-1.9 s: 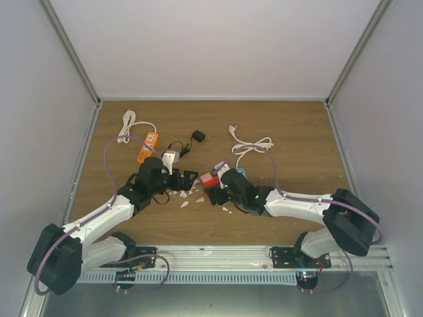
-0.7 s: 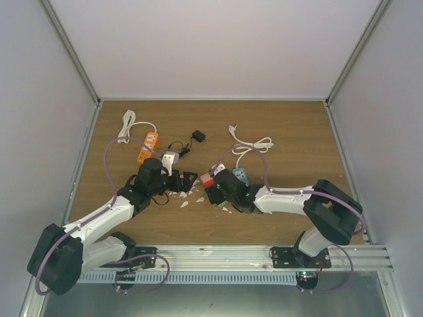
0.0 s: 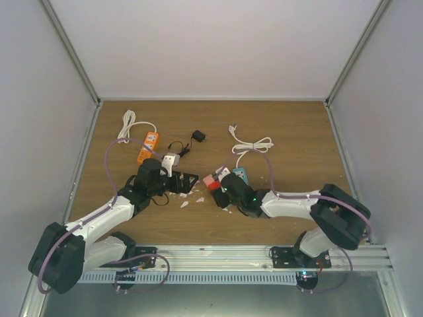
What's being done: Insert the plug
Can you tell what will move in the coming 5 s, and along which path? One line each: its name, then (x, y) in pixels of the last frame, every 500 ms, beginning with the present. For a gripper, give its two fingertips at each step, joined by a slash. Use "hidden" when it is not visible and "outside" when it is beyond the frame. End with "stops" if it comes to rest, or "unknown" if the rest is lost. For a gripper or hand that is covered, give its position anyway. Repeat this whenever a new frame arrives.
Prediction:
red cube socket with pink and green plugs: (216, 189) (219, 197) (216, 209) (214, 208) (214, 207) (214, 206) (214, 205) (212, 200) (206, 192) (205, 184) (204, 183)
robot's left gripper: (180, 174)/(198, 177) (194, 178)/(206, 183) (201, 184)/(209, 189) (198, 195)/(209, 196) (203, 203)/(213, 204) (205, 205)/(213, 207) (206, 205)/(213, 206) (202, 192)/(211, 197) (194, 186)/(206, 194) (195, 180)/(207, 193) (194, 179)/(206, 192)
robot's right gripper: (211, 191)/(223, 183) (215, 204)/(222, 190) (213, 218)/(215, 202) (211, 218)/(213, 201) (211, 216)/(213, 200) (211, 215)/(214, 199) (211, 214)/(214, 198) (214, 204)/(226, 179) (222, 182)/(237, 172) (208, 188)/(221, 181) (205, 190)/(216, 184)

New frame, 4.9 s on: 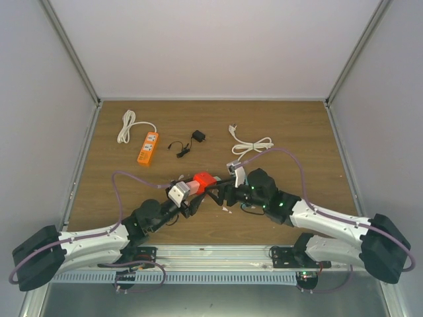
red cube socket with pink and green plugs: (204, 183) (203, 182) (202, 181) (204, 180) (239, 161) (259, 157) (267, 155) (268, 156) (259, 162) (252, 168) (252, 168)
teal power strip: (243, 188) (243, 188) (243, 188) (243, 188) (243, 188) (243, 188) (243, 188) (240, 187) (235, 187) stops
robot's left gripper: (194, 179)/(206, 192) (194, 179)/(206, 192) (193, 179)/(206, 191) (192, 178)/(207, 191) (200, 177)/(216, 199) (228, 193)/(249, 209) (237, 193)/(261, 200) (230, 197)/(252, 201) (210, 203)/(226, 213) (201, 194)/(219, 208) (226, 200)/(246, 214)
robot's right gripper: (205, 190)/(217, 184) (204, 188)/(215, 182) (202, 186)/(212, 181) (202, 185)/(212, 179) (236, 161)/(248, 160) (262, 156)/(274, 157) (266, 158)/(278, 160) (267, 158)/(279, 160) (258, 167)/(269, 166) (248, 174)/(259, 171) (251, 171)/(263, 168)

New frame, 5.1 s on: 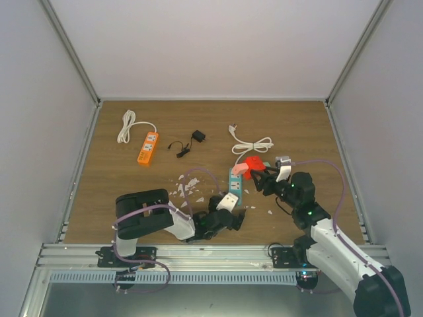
red cube socket with pink and green plugs: (253, 167) (245, 172) (232, 176) (220, 179) (219, 178) (220, 176) (220, 176) (220, 177) (215, 174) (210, 170) (210, 170)
teal power strip: (235, 187) (226, 185) (217, 190) (213, 195) (213, 195) (213, 195) (213, 195) (213, 195) (210, 192) (205, 189) (204, 187)
robot's left gripper: (225, 198)/(246, 211) (221, 194)/(232, 201) (205, 200)/(214, 209) (198, 206)/(207, 215) (199, 204)/(208, 214) (199, 204)/(208, 213) (199, 204)/(208, 213) (199, 204)/(208, 213) (197, 202)/(207, 212) (189, 197)/(207, 212) (188, 168)/(205, 177)
robot's right gripper: (251, 171)/(263, 168) (248, 175)/(260, 171) (233, 183)/(243, 173) (220, 189)/(226, 175) (221, 185)/(227, 171) (221, 183)/(228, 170) (222, 184)/(229, 172) (222, 185)/(229, 173) (217, 183)/(225, 171) (211, 178)/(219, 167) (211, 178)/(219, 167)

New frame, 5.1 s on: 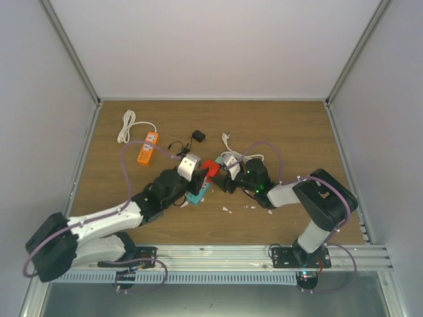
red cube socket with pink and green plugs: (210, 170) (210, 170) (211, 170) (211, 171) (211, 172) (211, 172) (211, 172) (211, 171) (211, 171) (215, 173) (225, 177)
teal power strip: (204, 187) (204, 187) (204, 188) (204, 188) (204, 188) (204, 188) (205, 188) (205, 188) (206, 188) (211, 190) (225, 195)
robot's left gripper: (200, 164)/(207, 168) (215, 170)/(216, 170) (211, 163)/(211, 163) (215, 164)/(215, 164) (211, 164)/(211, 164) (213, 157)/(213, 157) (214, 163)/(215, 164) (182, 158)/(195, 160) (188, 179)/(189, 179) (213, 189)/(213, 189) (164, 159)/(186, 157)
robot's right gripper: (211, 178)/(219, 167) (211, 179)/(219, 167) (211, 179)/(219, 167) (211, 179)/(219, 167) (220, 186)/(236, 170) (231, 176)/(250, 163) stops

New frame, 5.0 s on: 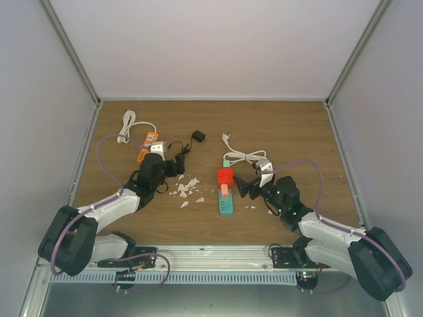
orange power strip: (148, 149) (148, 149) (150, 150) (162, 164) (176, 190) (176, 199) (172, 201) stops
robot's left gripper: (161, 158)/(183, 156) (137, 151)/(159, 144) (140, 148)/(160, 145) (153, 160)/(165, 159) (171, 187)/(184, 186) (161, 203)/(184, 201) (164, 194)/(187, 194) (162, 191)/(186, 192) (162, 190)/(186, 191) (162, 182)/(185, 181) (171, 168)/(192, 168)
robot's right gripper: (234, 177)/(253, 165) (232, 181)/(249, 166) (232, 184)/(247, 168) (232, 184)/(247, 169) (230, 186)/(246, 171) (210, 143)/(227, 129) (198, 126)/(209, 115) (200, 139)/(208, 128) (200, 141)/(206, 133) (200, 140)/(203, 136) (199, 134)/(202, 128)

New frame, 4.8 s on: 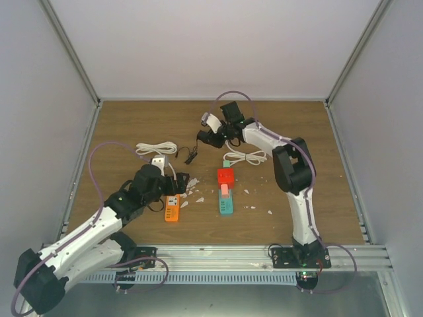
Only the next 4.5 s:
black power adapter: (203, 136) (195, 139) (203, 165) (207, 179) (208, 189) (208, 196) (207, 196) (205, 195) (202, 194) (178, 191)
robot's left gripper: (167, 176)/(188, 175) (170, 154)/(189, 158) (175, 152)/(194, 157) (187, 166)/(203, 172) (188, 184)/(203, 189) (192, 191)/(204, 194) (195, 192)/(206, 194) (200, 196)/(206, 197) (201, 197)/(205, 198) (173, 193)/(179, 193)
robot's right gripper: (203, 141)/(207, 136) (190, 145)/(194, 137) (203, 173)/(208, 164) (206, 195)/(210, 186) (210, 199)/(213, 189) (207, 203)/(210, 194) (205, 202)/(209, 193) (205, 201)/(209, 192) (203, 206)/(214, 182) (228, 183)/(247, 166)

